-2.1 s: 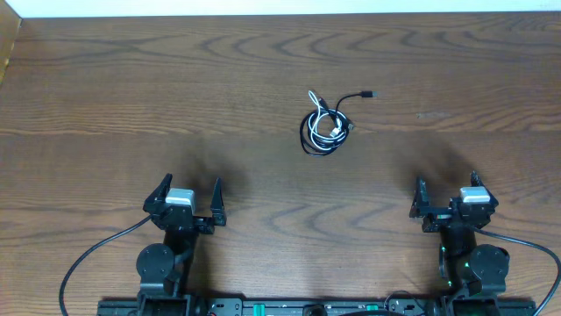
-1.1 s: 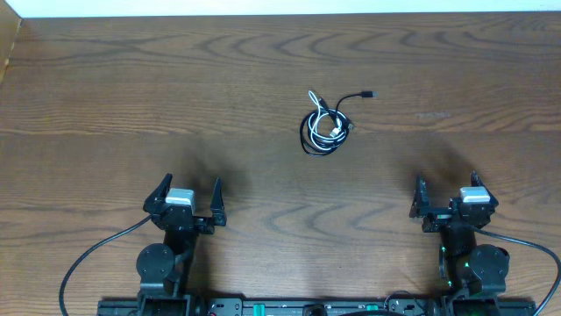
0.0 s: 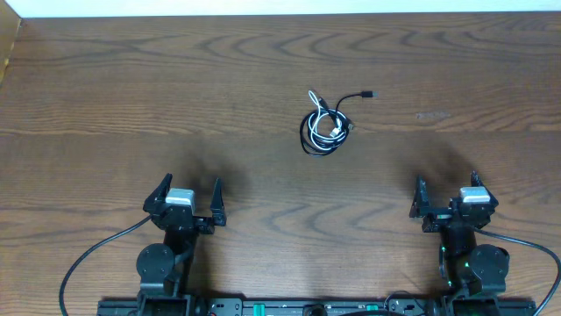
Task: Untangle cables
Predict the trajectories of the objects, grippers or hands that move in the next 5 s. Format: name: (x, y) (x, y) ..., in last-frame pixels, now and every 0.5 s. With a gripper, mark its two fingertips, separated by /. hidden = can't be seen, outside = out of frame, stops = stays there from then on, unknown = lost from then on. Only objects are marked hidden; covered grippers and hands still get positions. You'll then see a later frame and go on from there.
white cable: (325, 126) (325, 126) (325, 126) (325, 126) (325, 126) (325, 126) (325, 126) (325, 126) (323, 135) (320, 148) (315, 155)
black cable with long plug: (331, 126) (331, 126) (331, 126) (331, 126) (331, 126) (331, 126) (331, 126) (331, 126) (330, 136) (328, 151) (322, 161)
black USB cable: (327, 131) (327, 131) (327, 131) (327, 131) (327, 131) (327, 131) (327, 131) (327, 131) (325, 140) (321, 153) (315, 161)
robot's left gripper: (173, 176)/(218, 181) (171, 177)/(217, 180) (175, 189)/(216, 186) (177, 199)/(218, 194) (184, 193)/(225, 184) (194, 205)/(234, 195) (209, 131)/(249, 121) (270, 101)/(308, 102) (294, 122)/(329, 126) (309, 139)/(314, 140) (311, 148)/(312, 148)
robot's right gripper: (419, 177)/(469, 175) (419, 177)/(470, 175) (418, 178)/(466, 177) (412, 187)/(458, 187) (410, 182)/(455, 183) (398, 177)/(441, 171) (396, 173)/(439, 170) (396, 173)/(439, 170) (396, 174)/(439, 172) (396, 174)/(439, 172) (386, 170)/(426, 167)

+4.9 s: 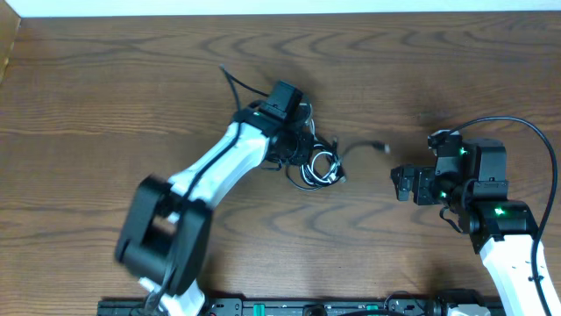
white cable: (318, 158) (325, 156) (346, 162) (345, 171) (341, 176) (340, 164) (341, 163) (344, 161) (345, 163) (348, 175) (331, 162)
black cable with long plug: (326, 162) (330, 166) (351, 172) (357, 174) (359, 169) (349, 155) (347, 156) (345, 158) (343, 171) (324, 169) (303, 160)
black USB cable: (318, 163) (323, 164) (341, 174) (347, 176) (350, 173) (346, 162) (346, 165) (346, 165) (350, 169) (355, 173) (337, 158)
robot's left gripper: (306, 156)/(307, 156) (332, 154)/(333, 154) (357, 159)/(358, 160) (333, 160)/(334, 160) (279, 161)/(305, 165) (298, 174)/(318, 178) (304, 169)/(324, 172) (329, 194)/(347, 197) (292, 182)/(293, 182) (206, 133)/(208, 133) (187, 139)/(213, 127)
robot's right gripper: (393, 173)/(434, 171) (380, 171)/(417, 167) (369, 169)/(402, 165) (381, 176)/(381, 176) (376, 167)/(376, 167) (347, 154)/(347, 154) (343, 156)/(343, 156) (351, 160)/(351, 160) (380, 198)/(380, 198) (412, 200)/(412, 200) (358, 172)/(358, 172)

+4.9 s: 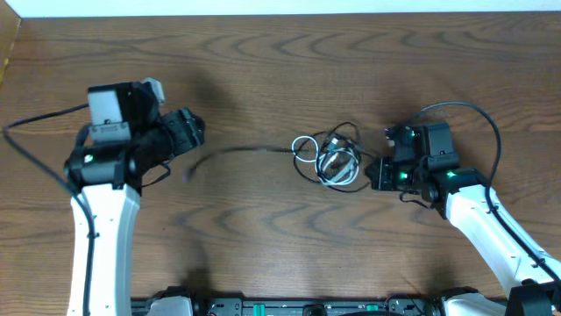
white cable: (330, 162) (332, 162) (333, 162) (330, 162) (290, 158) (248, 153) (242, 154) (246, 162) stops
black cable with long plug: (303, 159) (300, 162) (296, 165) (297, 168) (326, 175) (349, 182) (344, 166) (486, 120) (539, 166) (523, 156) (498, 126)
black USB cable: (337, 158) (336, 159) (335, 160) (330, 161) (288, 151) (253, 151) (247, 160) (258, 166) stops
robot's left gripper: (175, 136)/(202, 123) (254, 150)/(281, 149) (316, 170)/(340, 183) (326, 170)/(344, 181) (278, 143)/(279, 144) (183, 118)/(185, 117) (238, 138)/(240, 138) (258, 174)/(259, 174) stops
robot's right gripper: (367, 171)/(367, 171) (358, 175)/(358, 175) (362, 176)/(362, 176) (362, 177)/(362, 177) (417, 207)/(417, 207) (447, 208)/(447, 208) (417, 167)/(417, 167) (559, 69)/(559, 69) outside outside (558, 115)/outside

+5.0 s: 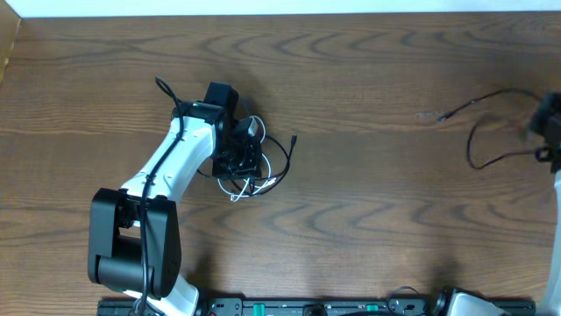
white cable: (246, 164) (274, 164) (301, 163) (311, 161) (300, 148) (294, 148) (294, 151) (295, 144) (274, 136) (199, 135) (201, 131)
black cable with long plug: (498, 126) (500, 147) (503, 168) (504, 177) stops
black USB cable: (261, 168) (285, 166) (310, 163) (316, 163) (304, 157) (297, 159) (294, 159) (292, 154) (281, 151) (265, 160) (243, 175)
robot's left gripper: (258, 176)/(259, 175) (269, 166)/(270, 166) (327, 169)/(328, 169) (315, 144)/(316, 146) (304, 109)/(305, 110) (301, 105)/(303, 106) (299, 106)/(300, 107) (270, 113)/(272, 114) (174, 107)/(176, 107) (118, 113)/(120, 112) (197, 106)/(198, 105)
robot's right gripper: (558, 115)/outside (485, 106)/(529, 127) (417, 118)/(457, 124) (339, 149)/(372, 143) (307, 184)/(333, 166) (305, 154)/(332, 128) (306, 168)/(327, 148) (354, 160)/(360, 159) (379, 160)/(392, 160) (417, 164)/(443, 172) (384, 153)/(408, 158)

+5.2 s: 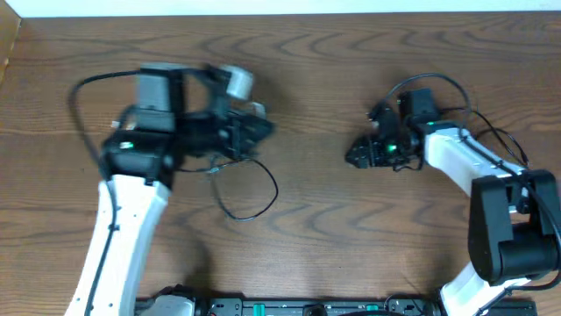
white cable: (230, 127) (314, 163) (321, 166) (320, 165) (323, 172) (342, 170) (412, 122) (458, 95) (489, 122) (519, 137) (506, 131)
black USB cable: (233, 180) (316, 217) (316, 220) (315, 223) (314, 221) (316, 218) (324, 212) stops
robot's left gripper: (268, 125)/(269, 125) (336, 169)/(337, 170) (343, 171)/(344, 173) (339, 162)/(340, 164) (295, 161)/(297, 162) (285, 156)/(292, 162) (284, 155)/(293, 163) (284, 155)/(294, 163) (285, 157)/(295, 163) (286, 160)/(296, 166) (272, 154)/(286, 160)
robot's right gripper: (347, 157)/(372, 156) (323, 154)/(346, 150) (302, 160)/(320, 154) (296, 174)/(301, 173) (322, 170)/(322, 170) (385, 155)/(385, 155) (470, 52)/(470, 52) (518, 35)/(518, 35) outside outside (467, 106)/(503, 121)

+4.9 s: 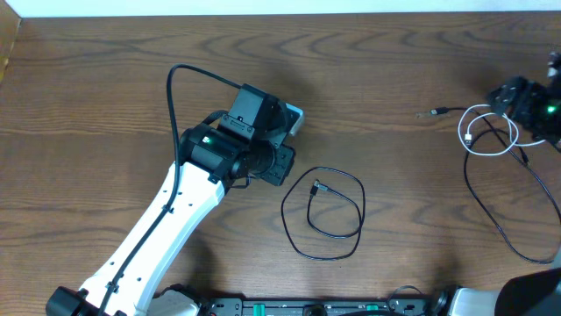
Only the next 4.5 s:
black USB cable: (325, 212) (325, 212) (325, 212) (325, 212) (325, 212) (332, 198) (341, 180) (346, 169) stops
robot's left gripper: (279, 157)/(291, 163) (247, 147)/(266, 149) (242, 159)/(263, 160) (261, 183)/(280, 184) (268, 193)/(286, 194) (269, 193)/(286, 194) (269, 193)/(287, 194) (281, 175)/(302, 177) (286, 153)/(308, 156) (301, 163)/(323, 170)
robot's right gripper: (487, 97)/(523, 115) (400, 141)/(433, 145) (354, 177)/(383, 173) (337, 186)/(363, 175) (352, 187)/(370, 183) (378, 177)/(378, 177) (391, 130)/(391, 130) (395, 122)/(403, 122) (378, 125)/(413, 127) (371, 126)/(415, 128)

